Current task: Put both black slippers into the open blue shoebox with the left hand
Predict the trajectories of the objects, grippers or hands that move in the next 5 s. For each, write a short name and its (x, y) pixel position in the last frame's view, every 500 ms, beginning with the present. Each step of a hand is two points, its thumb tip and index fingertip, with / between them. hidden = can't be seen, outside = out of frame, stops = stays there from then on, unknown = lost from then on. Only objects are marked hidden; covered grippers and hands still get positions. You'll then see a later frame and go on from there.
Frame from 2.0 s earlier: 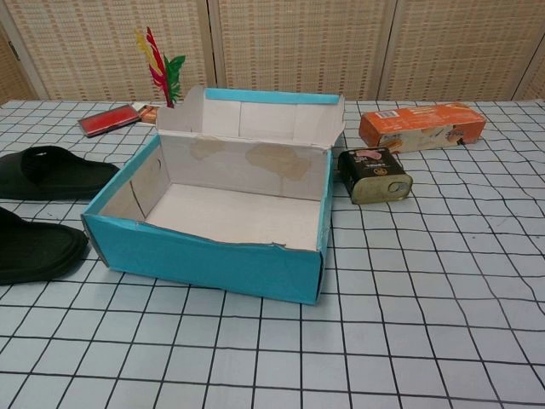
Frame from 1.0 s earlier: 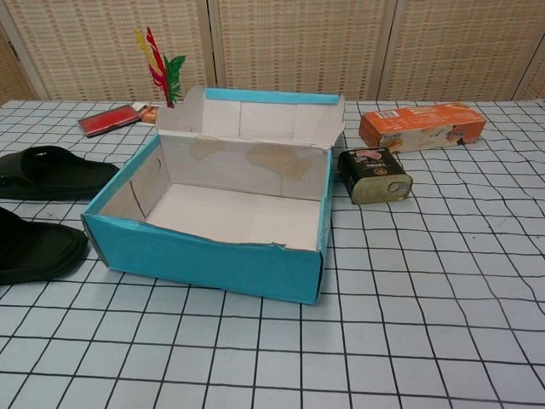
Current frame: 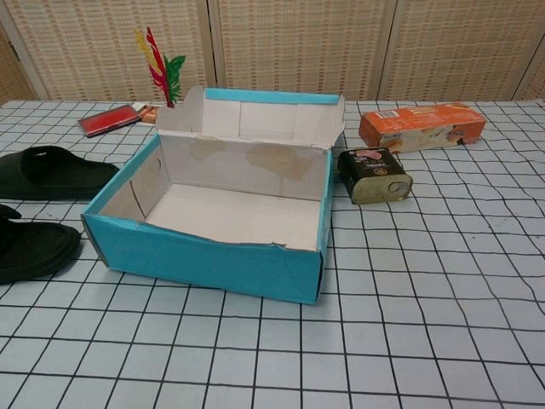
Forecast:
black slipper: (12, 245) (11, 245) (9, 239) (7, 223) (9, 130) (123, 78) (247, 145) (230, 172) (217, 186) (216, 203) (230, 205)
open blue shoebox: (217, 200) (215, 200) (214, 200) (214, 200) (214, 200) (214, 200) (214, 200) (213, 199) (198, 191) (195, 192) (210, 200)
left robot hand: (0, 251)/(20, 216) (0, 251)/(23, 219) (0, 245)/(16, 219) outside outside (85, 99)/(143, 53) (220, 165)/(266, 118) (203, 193)/(249, 150) (196, 208)/(236, 170) (197, 221)/(239, 182) (213, 211)/(266, 157)

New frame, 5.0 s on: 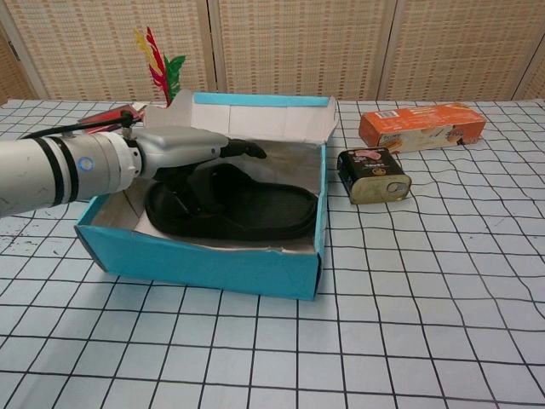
black slipper: (42, 176) (42, 176) (42, 176) (42, 176) (42, 176) (42, 176) (42, 162) (41, 130) (85, 81) (158, 115) (205, 180)
left robot hand: (213, 211)/(266, 157) (209, 201)/(261, 145) (72, 110)/(104, 56) (0, 166)/(21, 114) (0, 178)/(37, 142) (0, 181)/(39, 150) (0, 170)/(34, 139) (0, 145)/(21, 107) (32, 111)/(65, 55) (95, 142)/(135, 80) (129, 188)/(179, 134)

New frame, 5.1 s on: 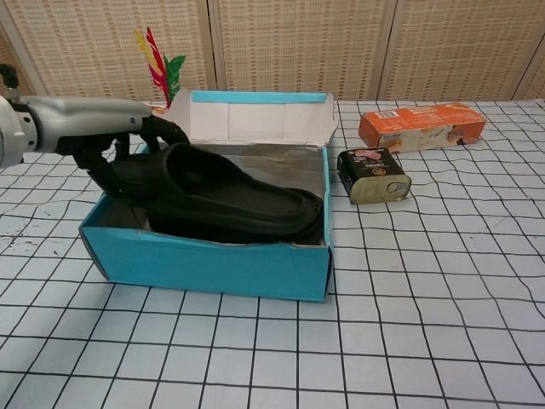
black slipper: (234, 210) (237, 204) (240, 199) (239, 198) (232, 193) (218, 187) (220, 187) (246, 187) (251, 187) stops
black slipper: (215, 193) (221, 184) (229, 163) (236, 170) (235, 188) (220, 194) (221, 195) (253, 187) (260, 189) (260, 190) (262, 194)
open blue shoebox: (215, 201) (219, 195) (224, 192) (223, 190) (216, 185) (203, 180) (208, 181) (239, 183) (246, 183) stops
left robot hand: (136, 198)/(188, 145) (158, 193)/(203, 142) (169, 176)/(207, 125) (176, 182)/(214, 135) (178, 200)/(217, 159) (168, 213)/(212, 177) (166, 221)/(215, 179) (175, 219)/(234, 158) (182, 204)/(231, 127) (236, 175)/(277, 105) (285, 189)/(327, 118)

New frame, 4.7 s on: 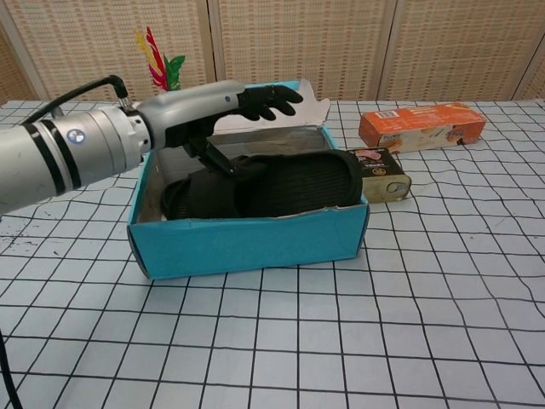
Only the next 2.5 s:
black slipper: (251, 187) (254, 189) (244, 196) (240, 198) (233, 193) (233, 193)
black slipper: (260, 190) (264, 196) (240, 212) (236, 215) (227, 212) (225, 208)
open blue shoebox: (246, 183) (250, 186) (231, 188) (225, 192) (217, 187) (217, 187)
left robot hand: (266, 168)/(302, 99) (298, 203)/(344, 130) (288, 215)/(320, 179) (286, 222)/(313, 189) (266, 227)/(300, 196) (285, 182)/(326, 111)

